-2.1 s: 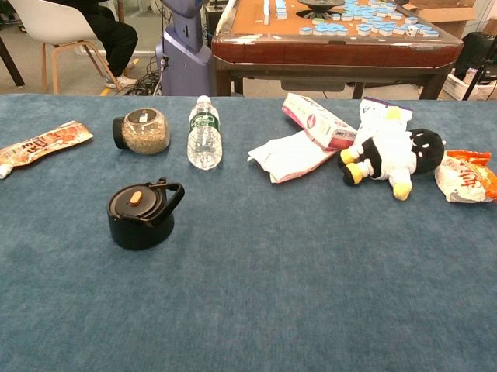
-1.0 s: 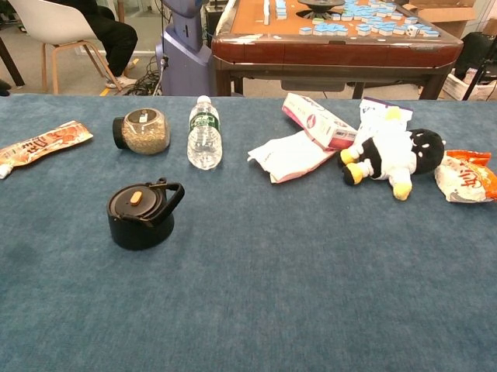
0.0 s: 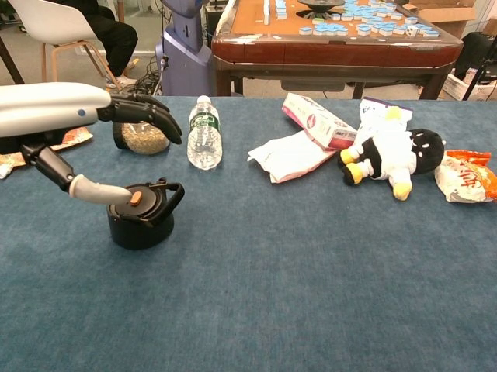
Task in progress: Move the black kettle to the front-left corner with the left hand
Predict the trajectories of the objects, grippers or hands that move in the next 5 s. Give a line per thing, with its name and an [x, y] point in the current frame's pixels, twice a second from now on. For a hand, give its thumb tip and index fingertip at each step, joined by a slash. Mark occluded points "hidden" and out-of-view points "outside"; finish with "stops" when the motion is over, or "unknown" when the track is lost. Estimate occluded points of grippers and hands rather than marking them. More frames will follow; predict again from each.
black kettle: [142, 215] [142, 215] [140, 214] [92, 206] [61, 200] [56, 198] [56, 198] [40, 197] [28, 198] [12, 202] [12, 202]
left robot hand: [131, 196]/[180, 143] [165, 247]/[212, 188] [136, 266]/[181, 210] [72, 270]/[120, 216] [36, 264]/[87, 212] [86, 224]/[112, 188] [98, 221]/[105, 195] [64, 231]/[66, 203] [28, 224]/[31, 200] outside outside

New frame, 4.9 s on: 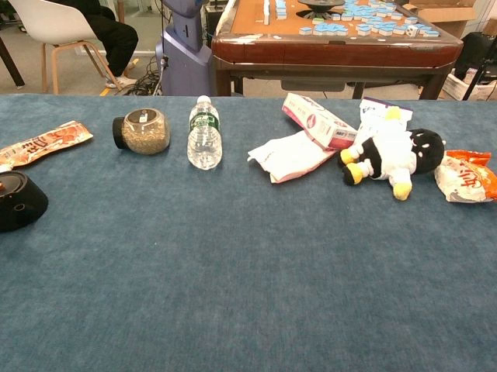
black kettle: [12, 202] [12, 202] [11, 202] [12, 204] [13, 205] [9, 208] [5, 212] [2, 216] [1, 219] [0, 225] [1, 230]

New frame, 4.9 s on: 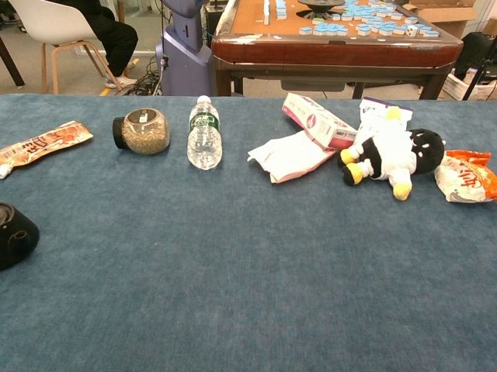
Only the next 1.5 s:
black kettle: [0, 236] [5, 207] [0, 191] [0, 188]

